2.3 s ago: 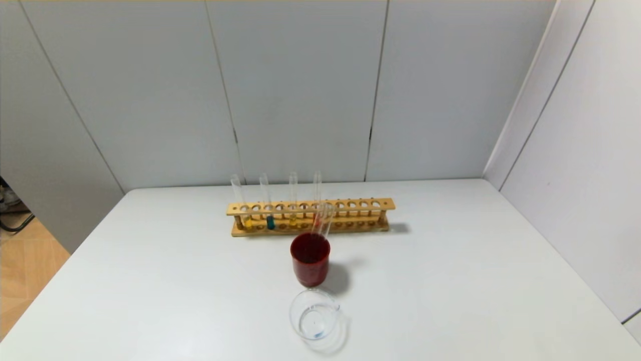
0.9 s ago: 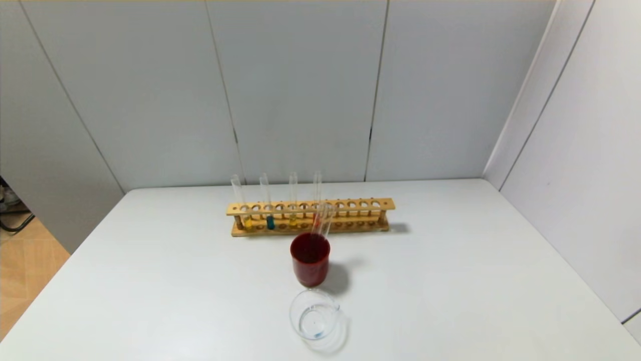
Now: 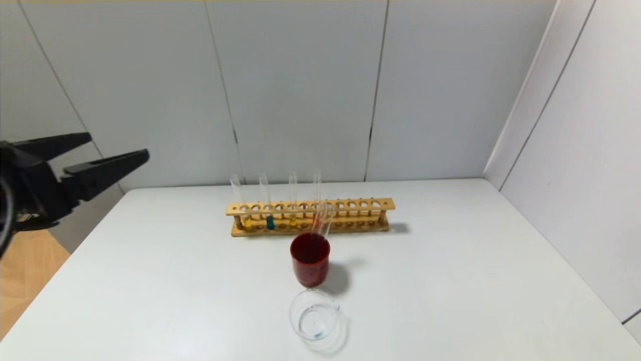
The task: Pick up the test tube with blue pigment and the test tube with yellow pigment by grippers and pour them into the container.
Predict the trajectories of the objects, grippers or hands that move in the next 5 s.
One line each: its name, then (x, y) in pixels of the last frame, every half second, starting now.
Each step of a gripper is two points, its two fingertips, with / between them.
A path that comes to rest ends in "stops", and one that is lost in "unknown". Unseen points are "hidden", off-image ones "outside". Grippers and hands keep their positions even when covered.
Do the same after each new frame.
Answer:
test tube with yellow pigment: (241, 203) (241, 203) (241, 203) (241, 203) (241, 203) (241, 203) (241, 203) (237, 183) (233, 163) (219, 147) (187, 153)
robot's left gripper: (93, 143)/(142, 157) (162, 172)/(202, 183) (190, 183)/(225, 192) (211, 195)/(244, 205) (217, 191)/(250, 199) (227, 194)/(259, 202) (234, 195)/(257, 200) (246, 197)/(251, 198) (242, 179)/(247, 180) (223, 125)/(229, 126) (192, 142)/(200, 144)

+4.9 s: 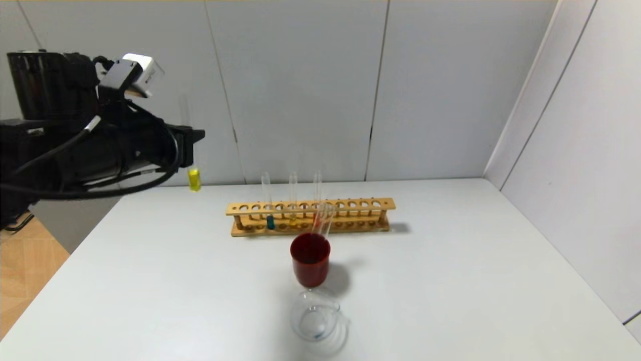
test tube with yellow pigment: (189, 142) (177, 219) (184, 272) (202, 289) hidden (248, 283) (253, 281) (257, 279) (258, 280) stops
robot's left gripper: (195, 133)/(202, 135) (180, 213)/(188, 218) (191, 265)/(197, 274) (221, 276)/(225, 286) (247, 277)/(251, 286) (257, 277)/(258, 286) (261, 277)/(261, 286) (266, 273)/(266, 282) (267, 281)/(266, 289) (266, 278)/(264, 286) (271, 273)/(269, 281)

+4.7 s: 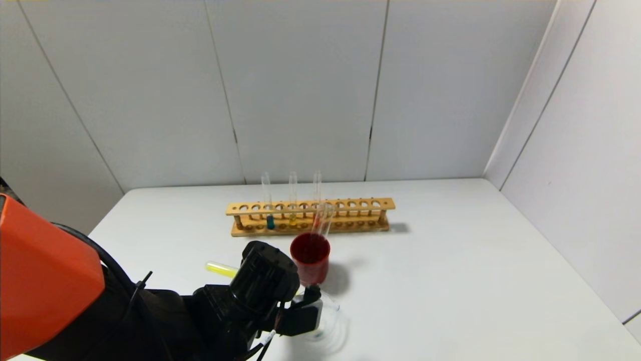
test tube with yellow pigment: (259, 281) (264, 280) (264, 280) (268, 274) (270, 271) (272, 268) stops
robot's left gripper: (266, 276)/(264, 284) (271, 275)/(270, 283) (271, 276)/(269, 284) (275, 269)/(273, 277) (275, 269)/(272, 276) (276, 264)/(273, 271) stops

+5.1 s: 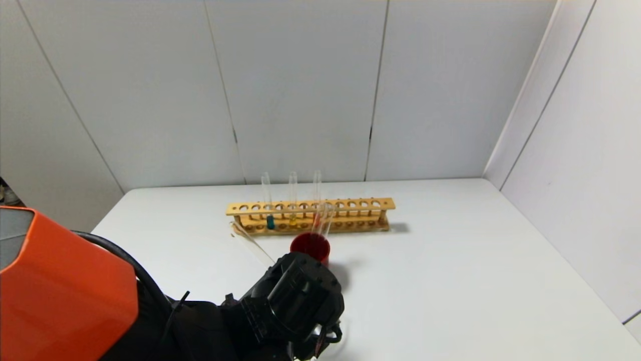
test tube with yellow pigment: (274, 265) (274, 255) (274, 217) hidden hidden (303, 195) (304, 202) (307, 213) (309, 226) (311, 236) (312, 238)
robot's left gripper: (280, 265)/(275, 271) (283, 261)/(278, 267) (291, 205)/(290, 213) (280, 160)/(286, 167) (288, 156)/(297, 159) (303, 185)/(312, 185) (301, 195)/(309, 195) (303, 204)/(310, 204) (305, 213)/(312, 214) (305, 218)/(312, 218) (297, 214)/(320, 217)

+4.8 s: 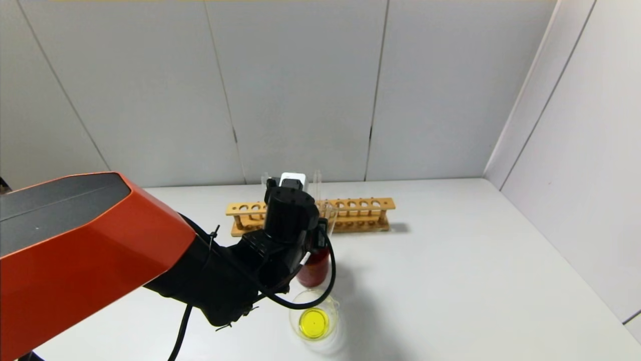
test tube with blue pigment: (267, 202) (267, 202) (267, 202) (267, 202) (267, 202) (267, 202) (267, 202) (267, 202) (267, 202) (269, 200) (261, 170)
robot's left gripper: (303, 215)/(315, 217) (286, 206)/(327, 210) (228, 194)/(277, 197) (221, 203)/(268, 202) (232, 200)/(275, 201) (241, 194)/(280, 195) (245, 192)/(283, 192) (248, 191)/(286, 191) (258, 191)/(278, 192) (268, 193)/(274, 193) (263, 171)/(270, 171)

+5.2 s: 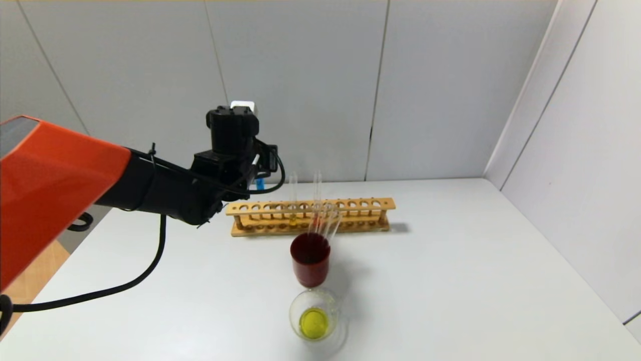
test tube with blue pigment: (257, 158) (245, 160) (237, 212) hidden hidden (250, 258) (254, 265) (257, 269) (259, 270) (266, 272) (267, 277)
robot's left gripper: (257, 150)/(264, 150) (244, 139)/(252, 140) (241, 187)/(248, 192) (258, 213)/(262, 221) (264, 235)/(266, 244) (267, 252)/(267, 261) (267, 262)/(266, 271) (266, 265)/(265, 273) (265, 265)/(263, 272) (276, 266)/(274, 274) (277, 272)/(274, 280)

